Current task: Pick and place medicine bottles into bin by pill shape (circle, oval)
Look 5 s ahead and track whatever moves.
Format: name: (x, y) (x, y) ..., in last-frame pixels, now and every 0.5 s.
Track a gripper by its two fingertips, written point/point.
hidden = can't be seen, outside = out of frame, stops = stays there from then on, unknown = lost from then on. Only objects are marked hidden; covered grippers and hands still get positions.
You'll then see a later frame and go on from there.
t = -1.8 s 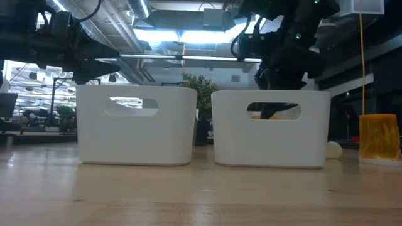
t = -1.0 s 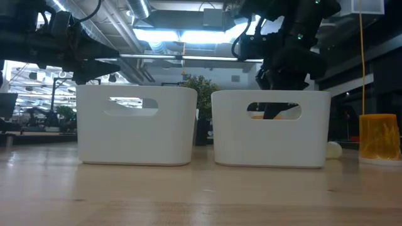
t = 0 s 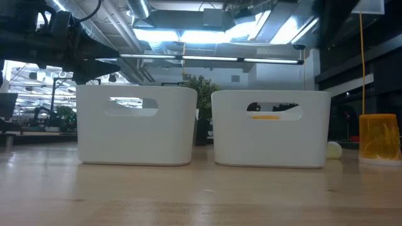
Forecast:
orange pill bottle with white cap: hidden hidden hidden hidden hidden hidden hidden hidden (312, 60) (262, 90) (269, 116)
robot's right gripper: (323, 21)/(316, 35) outside outside outside outside outside outside outside (292, 35)/(297, 37) (252, 70)/(256, 73) (260, 99)/(262, 101)

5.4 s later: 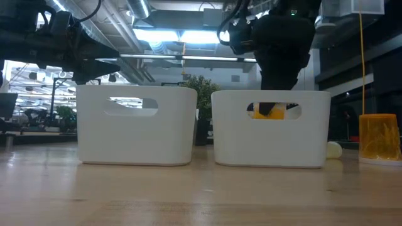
orange pill bottle with white cap: (269, 122) (265, 131) stops
robot's right gripper: (257, 99)/(260, 101) (251, 82)/(256, 83) (323, 32)/(323, 35) (397, 72)/(399, 75) outside (397, 123)/(392, 126) (395, 133)/(390, 132) (375, 128)/(377, 129) (377, 132)/(379, 131) (366, 133)/(371, 133) (355, 132)/(362, 132)

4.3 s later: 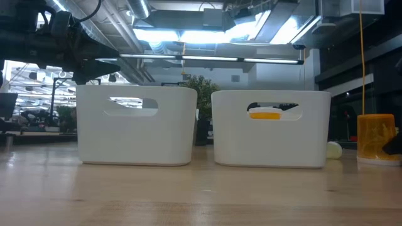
orange pill bottle with white cap: (378, 140) (376, 139) (375, 139) (374, 135) (374, 118) (369, 86) (347, 60) (357, 80) (384, 110) (388, 129) (346, 150)
robot's right gripper: (373, 132)/(376, 131) (356, 132)/(363, 132) (355, 131)/(361, 131) (353, 128)/(357, 129) (356, 112)/(353, 104) (362, 94)/(344, 77) (324, 56)/(316, 34) (331, 72)/(318, 53) (389, 114)/(359, 100) (399, 123)/(359, 107) (391, 125)/(350, 107)

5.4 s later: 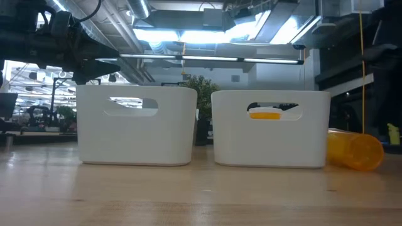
orange pill bottle with white cap: (351, 150) (352, 150) (352, 150) (357, 150) (365, 149) (365, 149) (365, 148) (359, 148) stops
robot's right gripper: (398, 126)/(365, 109) (377, 102)/(373, 100) (334, 107)/(344, 107) (325, 111)/(338, 113) (353, 131)/(362, 126) (369, 140)/(367, 130) (374, 138)/(370, 128) (349, 126)/(347, 119) (339, 127)/(339, 121) (338, 113)/(337, 110) (335, 91)/(338, 95)

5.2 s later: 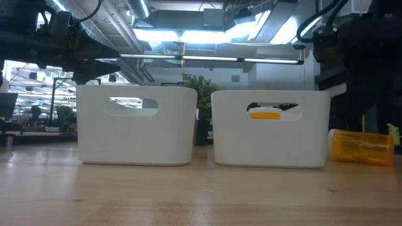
orange pill bottle with white cap: (361, 148) (360, 148) (358, 148) (358, 148) (355, 144) (341, 107) (344, 110) (351, 124) (356, 136) stops
robot's right gripper: (337, 98)/(341, 105) (341, 117)/(342, 120) (334, 129)/(336, 130) (327, 131)/(330, 130) (327, 134)/(330, 132) (310, 85)/(318, 87) (323, 90)/(328, 94) (330, 90)/(332, 98) (332, 106)/(333, 109) stops

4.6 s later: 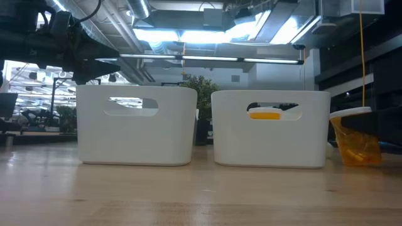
robot's right gripper: (332, 107)/(333, 109) (332, 108)/(333, 110) (332, 108)/(333, 110) (332, 108)/(333, 110) (331, 94)/(333, 96) (332, 95)/(333, 98) (342, 82)/(342, 94) (356, 62)/(345, 86) (383, 92)/(369, 110) (380, 88)/(358, 104) (367, 78)/(350, 85)

